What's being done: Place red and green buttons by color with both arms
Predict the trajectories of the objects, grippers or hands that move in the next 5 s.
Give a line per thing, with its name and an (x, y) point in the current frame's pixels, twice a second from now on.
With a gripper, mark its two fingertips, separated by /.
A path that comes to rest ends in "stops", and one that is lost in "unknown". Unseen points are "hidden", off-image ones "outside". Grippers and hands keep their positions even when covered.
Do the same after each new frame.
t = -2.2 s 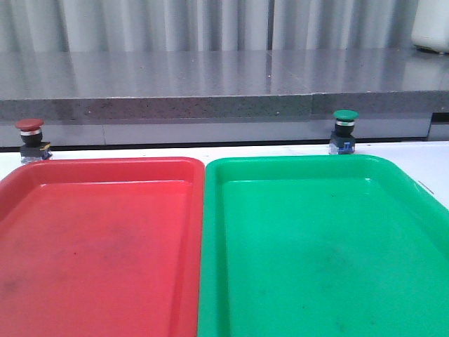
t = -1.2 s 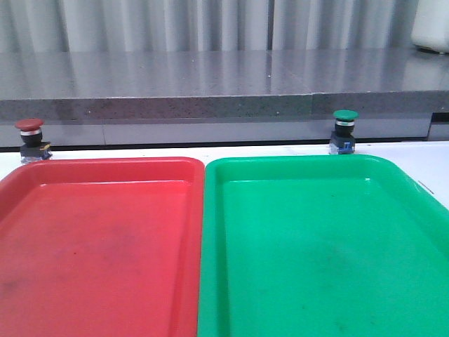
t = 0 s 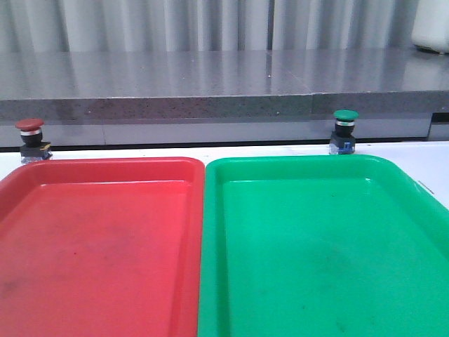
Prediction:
red mushroom push button: (33, 142) (33, 142) (33, 142) (33, 142) (33, 142) (33, 142) (32, 142) (29, 136) (20, 106) (12, 72) (27, 146)
left gripper: outside outside outside outside outside outside (5, 132)/(47, 127) (13, 131)/(45, 125) (6, 97)/(36, 90) (0, 58)/(30, 51) (6, 132)/(49, 124)

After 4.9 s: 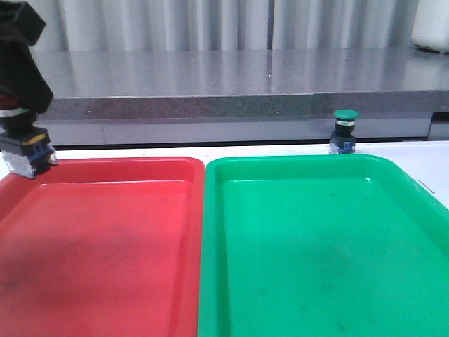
red mushroom push button: (21, 133) (51, 199) (53, 204) (54, 207) (56, 211) stops
green mushroom push button: (344, 133) (344, 133) (344, 133) (344, 133) (344, 133) (344, 133) (344, 133) (344, 133) (344, 133) (344, 133) (347, 118)
left gripper: (0, 119)/(44, 111) (30, 185)/(72, 178) (30, 190)/(74, 183) outside outside outside outside outside outside outside outside
right gripper: outside outside outside outside outside outside outside (396, 64)/(448, 53) (371, 91)/(410, 83) (338, 127)/(359, 122) (333, 117)/(350, 114)

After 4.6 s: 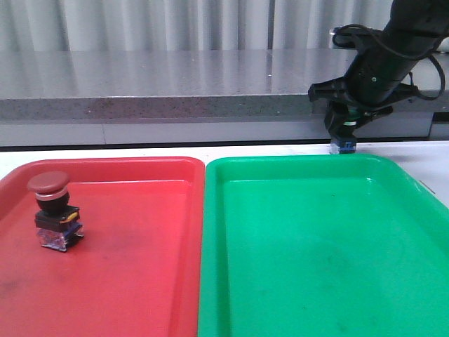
green mushroom push button: (344, 133) (347, 113) (353, 81) (357, 134) (354, 181) (343, 202) (343, 206) stops
right gripper: (331, 134)/(348, 131) (333, 113)/(351, 109) (335, 78)/(354, 76) (335, 128)/(355, 129) (329, 174)/(349, 178) (319, 198)/(338, 201) (315, 202)/(338, 200) (332, 152)/(346, 159) outside outside outside

